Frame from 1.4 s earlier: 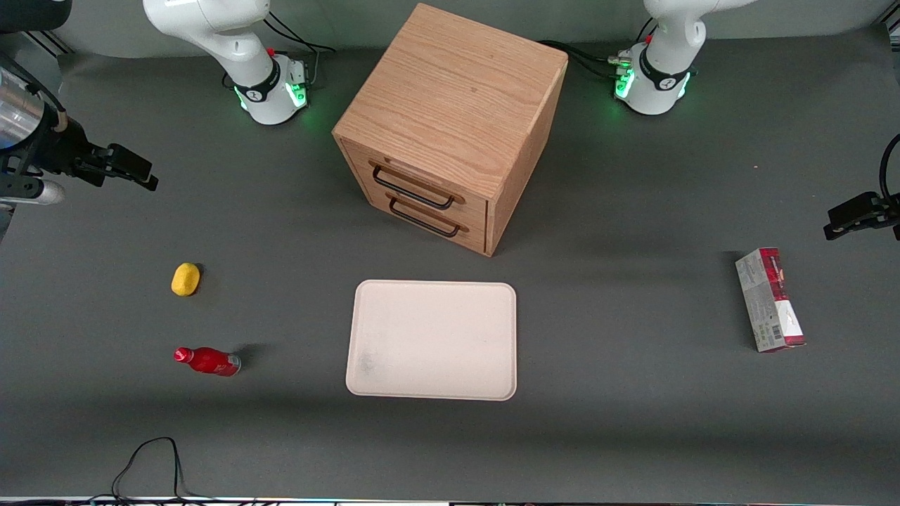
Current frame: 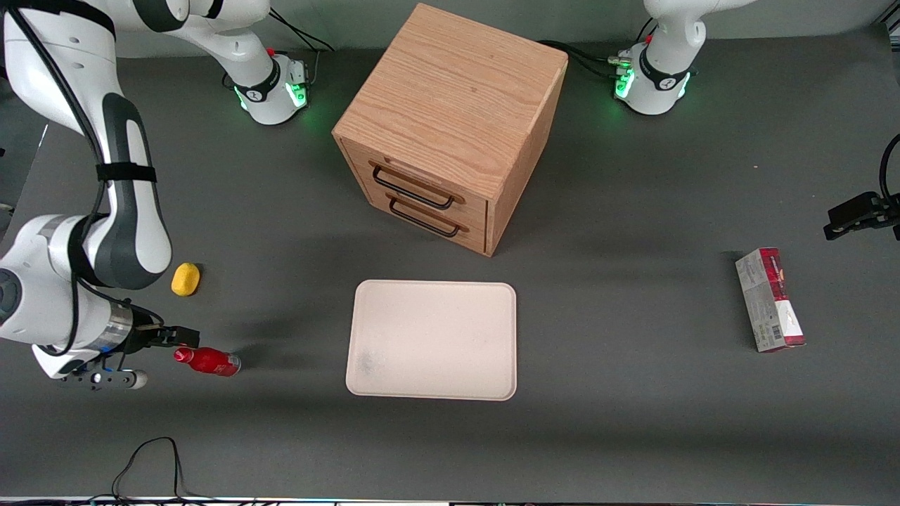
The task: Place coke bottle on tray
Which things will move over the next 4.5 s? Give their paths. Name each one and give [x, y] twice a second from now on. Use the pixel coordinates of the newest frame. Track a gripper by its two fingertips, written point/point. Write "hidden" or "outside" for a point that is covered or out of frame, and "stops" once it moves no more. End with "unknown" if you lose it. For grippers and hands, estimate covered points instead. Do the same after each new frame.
red coke bottle: [210, 361] [210, 361] [210, 362] [197, 361] [274, 338] [344, 343] [368, 362] [371, 370] stops
gripper: [152, 343]/[195, 343] [167, 357]/[208, 357] [187, 358]/[204, 357] [169, 358]/[186, 357] [221, 323]/[239, 319] [335, 337]/[352, 334] [351, 358]/[367, 355] [336, 366]/[375, 359] [232, 335]/[281, 336] [143, 249]/[189, 256]

